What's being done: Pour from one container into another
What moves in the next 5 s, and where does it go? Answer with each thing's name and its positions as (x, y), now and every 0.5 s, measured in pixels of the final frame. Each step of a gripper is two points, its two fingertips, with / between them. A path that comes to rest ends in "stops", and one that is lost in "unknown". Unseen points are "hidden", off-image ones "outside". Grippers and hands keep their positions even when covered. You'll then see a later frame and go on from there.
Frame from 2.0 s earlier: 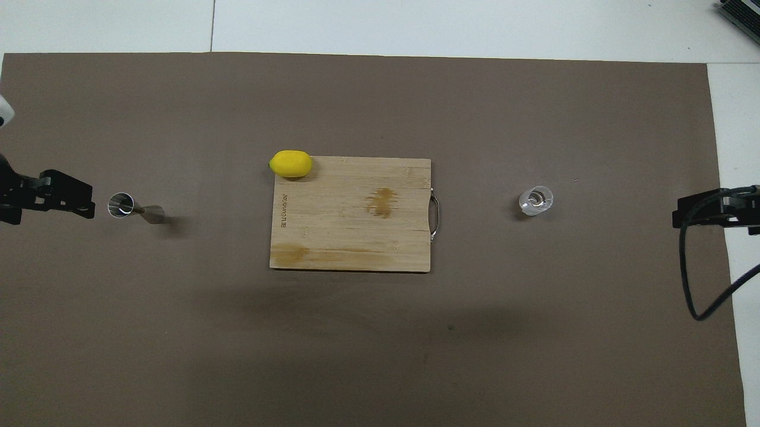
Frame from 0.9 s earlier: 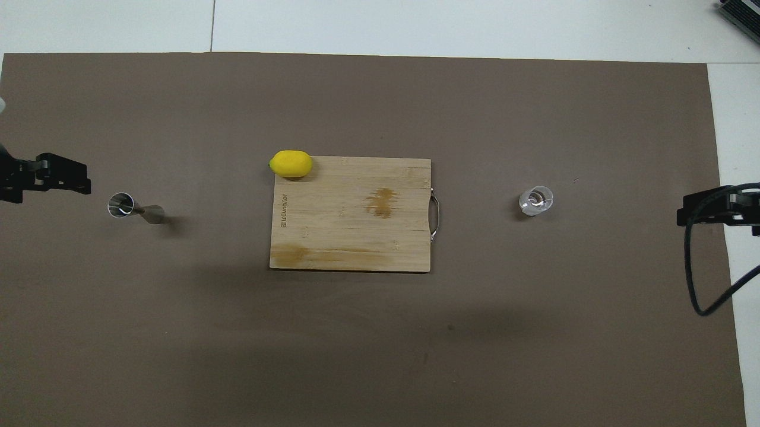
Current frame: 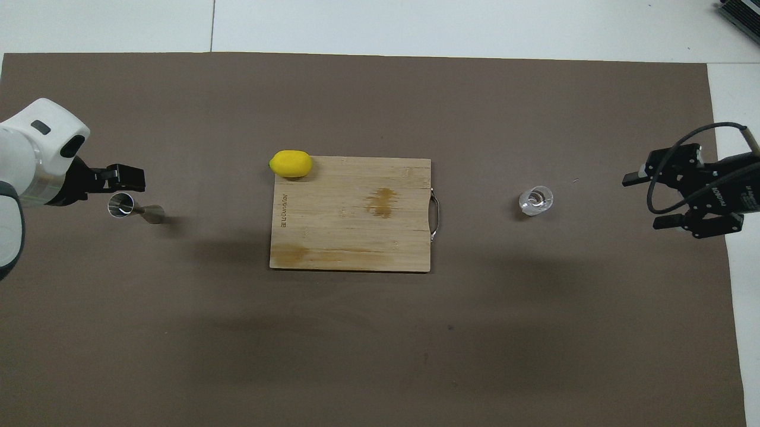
robot's left gripper: (140, 184)/(87, 192) (150, 189)/(98, 197) (152, 195)/(101, 203) (157, 190)/(109, 193) (114, 193)/(78, 182) (86, 206)/(66, 184) (108, 219)/(102, 184) (96, 225)/(87, 182) (114, 226)/(106, 182) (101, 230)/(91, 184) (117, 233)/(108, 189)
robot's right gripper: (654, 221)/(625, 181) (613, 214)/(603, 165) (584, 218)/(581, 173) (563, 228)/(560, 188) (554, 226)/(552, 186) (546, 229)/(543, 190) (542, 228)/(540, 189) (539, 228)/(537, 189) (536, 226)/(534, 189) (532, 222)/(531, 193) (530, 218)/(529, 197)

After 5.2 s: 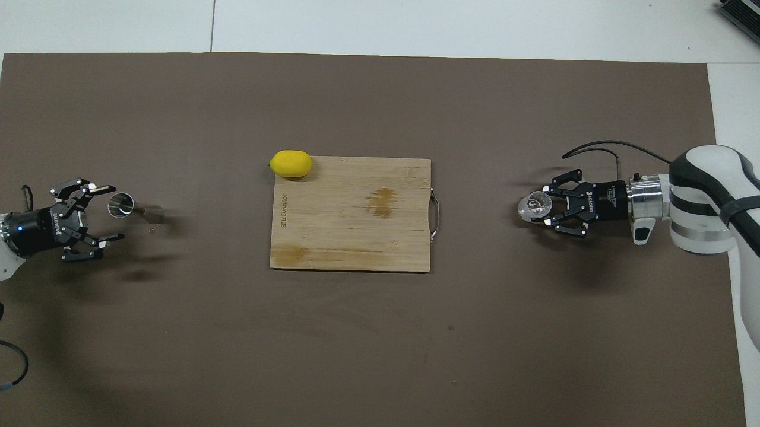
steel jigger: (134, 209) (134, 209) (134, 209) (134, 211) (137, 212) (144, 210) (178, 201) (226, 201) (286, 196) (341, 194) (381, 206)
small clear glass: (534, 206) (542, 193) (545, 180) (537, 175) (524, 176) (502, 179) (489, 176) stops
robot's left gripper: (120, 233)/(111, 189) (126, 233)/(118, 189) (129, 234)/(121, 190) (131, 226)/(126, 196) (131, 222)/(126, 199) (140, 217)/(137, 194) (175, 208)/(174, 184) (223, 208)/(220, 183) (294, 202)/(289, 178) (354, 197)/(346, 174) (394, 212)/(384, 189)
robot's right gripper: (531, 217)/(530, 196) (538, 204)/(537, 182) (541, 192)/(540, 169) (532, 187)/(532, 162) (517, 190)/(515, 165) (497, 192)/(495, 167) (485, 190)/(484, 164) stops

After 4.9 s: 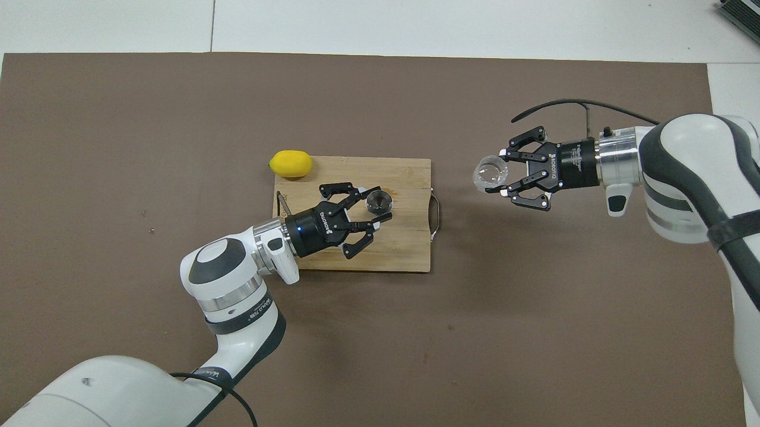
small clear glass: (490, 174) (490, 174) (488, 174) (487, 173) (478, 174) (447, 180) (434, 186) (428, 191) (421, 197) (417, 197) (413, 198)
robot's left gripper: (390, 210)/(380, 187) (399, 213)/(388, 191) (400, 214)/(389, 192) (397, 220)/(380, 187) (384, 221)/(363, 181) (348, 230)/(329, 190) (302, 240)/(287, 197) (242, 263)/(232, 218) (192, 285)/(187, 240) (119, 291)/(123, 244) (32, 285)/(45, 231)
robot's right gripper: (486, 188)/(485, 163) (486, 188)/(485, 162) (487, 187)/(486, 162) (483, 188)/(483, 163) (474, 189)/(473, 164) (444, 194)/(442, 168) (431, 200)/(429, 174) (422, 213)/(419, 188) (424, 216)/(419, 190) (425, 210)/(422, 184) (419, 212)/(416, 186)

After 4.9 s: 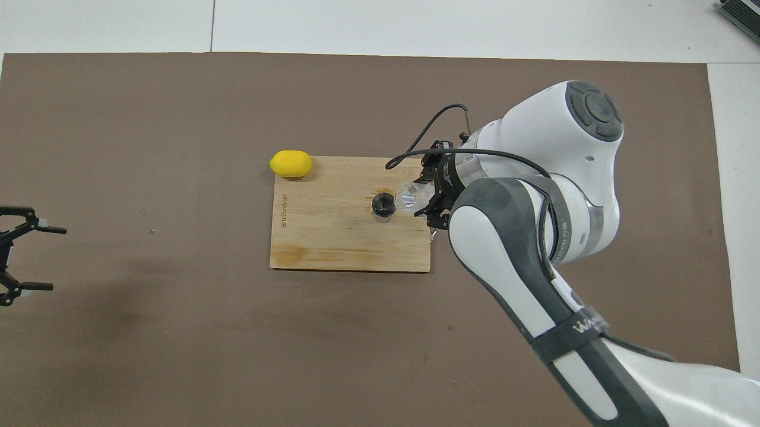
small clear glass: (413, 198) (412, 197) (407, 205) (407, 206) (404, 207) (401, 205) stops
robot's left gripper: (49, 284)/(61, 232) outside/(17, 230) (33, 279)/(47, 217) (85, 267)/(86, 208) (119, 275)/(92, 228) (138, 268)/(88, 236) (83, 236)/(23, 223) (50, 226)/outside (41, 200)/outside (71, 176)/(9, 177) (68, 178)/(4, 180)

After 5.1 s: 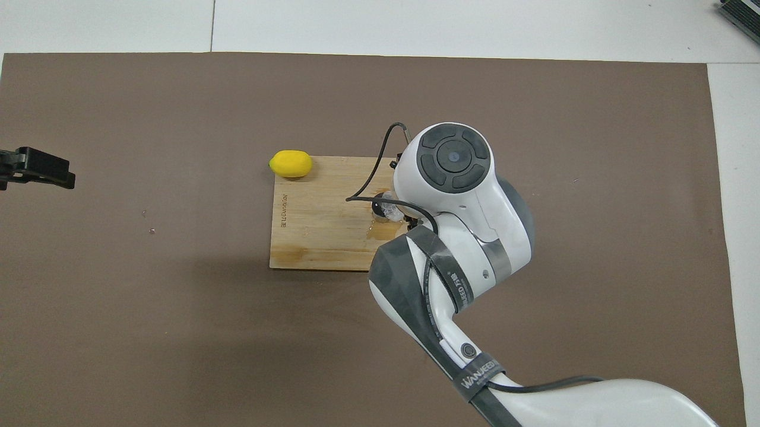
small clear glass: (397, 206) (396, 208) (400, 208) (400, 208) (400, 208) (400, 208) (397, 209) hidden hidden (396, 210) (427, 183)
robot's left gripper: (66, 180)/(2, 182) (62, 192)/outside stops
robot's right gripper: (409, 214)/(404, 188) (409, 216)/(402, 191) (414, 215)/(406, 191) (414, 215)/(407, 191) (413, 215)/(405, 190) (413, 215)/(405, 190) (410, 217)/(402, 192) (412, 216)/(403, 191) (411, 219)/(402, 194) (408, 219)/(401, 194) (432, 198)/(428, 171)

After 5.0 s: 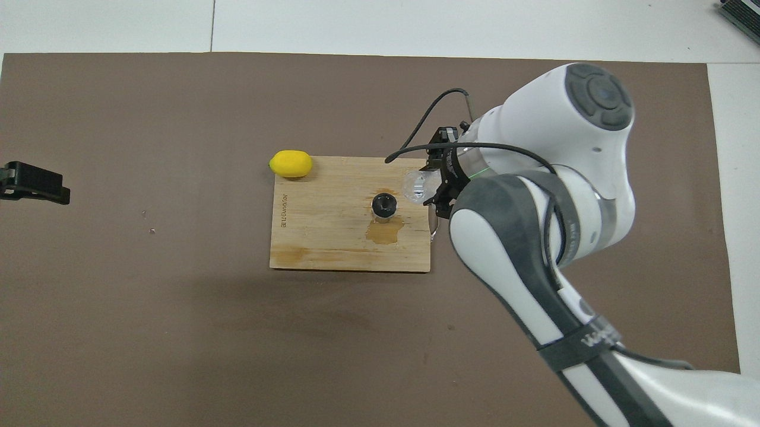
small clear glass: (422, 186) (485, 153) (538, 154) (549, 185) (551, 188) (532, 195) (528, 200) stops
robot's right gripper: (429, 200)/(425, 173) (487, 166)/(486, 138) (534, 171)/(534, 144) (549, 200)/(546, 176) (549, 200)/(549, 177) (527, 207)/(527, 185) (523, 212)/(523, 190) (521, 215)/(521, 193) (521, 214)/(521, 193) (521, 214)/(521, 192) (524, 219)/(525, 181)

